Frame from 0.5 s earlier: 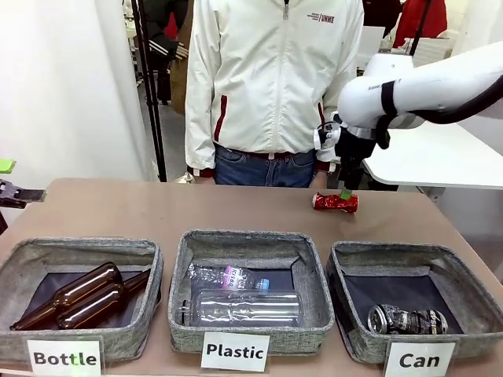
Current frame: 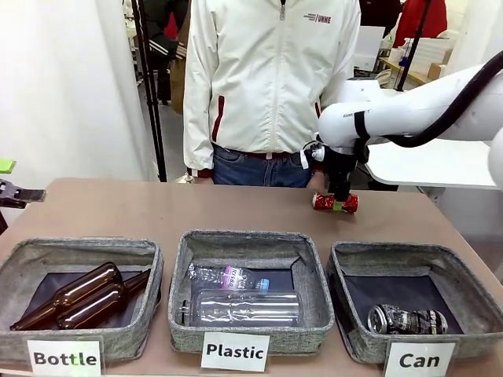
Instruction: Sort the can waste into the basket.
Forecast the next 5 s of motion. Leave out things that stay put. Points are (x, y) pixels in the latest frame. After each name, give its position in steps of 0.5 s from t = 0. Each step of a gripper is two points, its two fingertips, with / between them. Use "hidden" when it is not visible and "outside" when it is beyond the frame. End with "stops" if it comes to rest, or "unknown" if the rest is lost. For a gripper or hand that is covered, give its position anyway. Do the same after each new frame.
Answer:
crushed red can: (336, 203) (336, 203) (336, 203) (349, 196) (365, 186) (421, 210) (446, 241) (441, 283) (435, 306) stops
robot's right gripper: (334, 192)/(338, 208) (336, 202)/(339, 214) (340, 208)/(340, 211) (342, 209)/(343, 213) (361, 197)/(363, 201) (422, 208)/(429, 215) (443, 265)/(453, 276) (430, 244)/(456, 273) (425, 243)/(453, 276) (408, 219)/(419, 240) (414, 190)/(428, 182)

